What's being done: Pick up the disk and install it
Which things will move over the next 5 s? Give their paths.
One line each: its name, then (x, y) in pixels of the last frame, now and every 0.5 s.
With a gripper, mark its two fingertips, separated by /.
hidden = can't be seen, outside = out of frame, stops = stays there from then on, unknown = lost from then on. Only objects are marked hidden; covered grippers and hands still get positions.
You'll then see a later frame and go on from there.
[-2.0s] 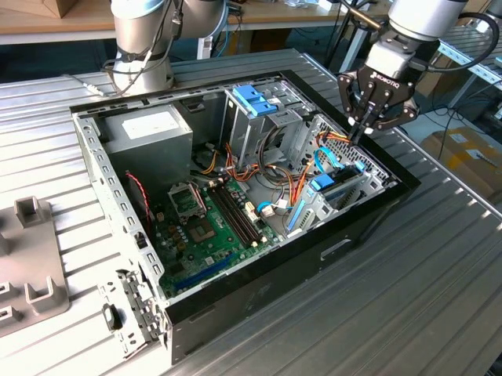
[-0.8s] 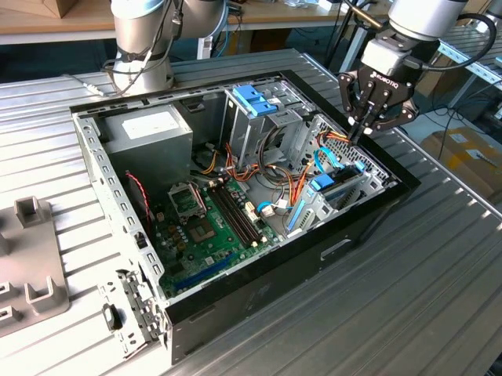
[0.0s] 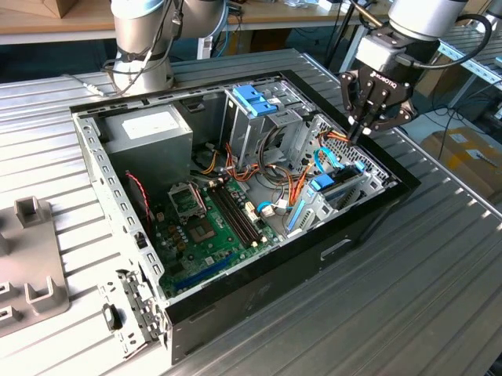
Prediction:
black SATA power connector with coloured wires: (351, 144) (350, 145) (350, 145) (350, 147) (350, 149) (350, 149) (348, 150) (347, 151) (346, 152) (346, 155) (345, 159)
gripper: (354, 136)/(357, 138) (354, 136)/(357, 138) (353, 137)/(356, 139) (356, 139)/(358, 142) (355, 141)/(358, 144) (355, 141)/(358, 144) (353, 142)/(356, 145) (352, 143)/(355, 145) (352, 143)/(355, 145) (351, 145)/(354, 147) (352, 150)/(355, 152)

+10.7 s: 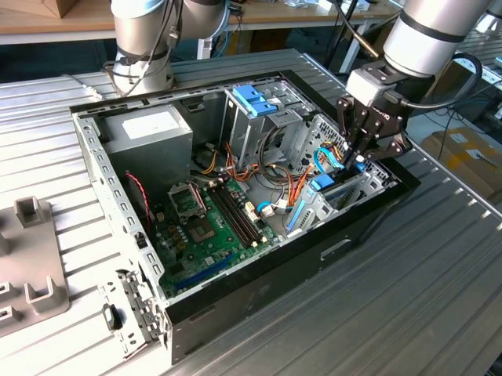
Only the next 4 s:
gripper: (349, 161)/(352, 164) (348, 162)/(351, 165) (348, 162)/(351, 165) (348, 162)/(351, 165) (345, 160)/(354, 168) (346, 155)/(357, 166) (352, 144)/(364, 154) (352, 143)/(364, 154) (347, 145)/(360, 156)

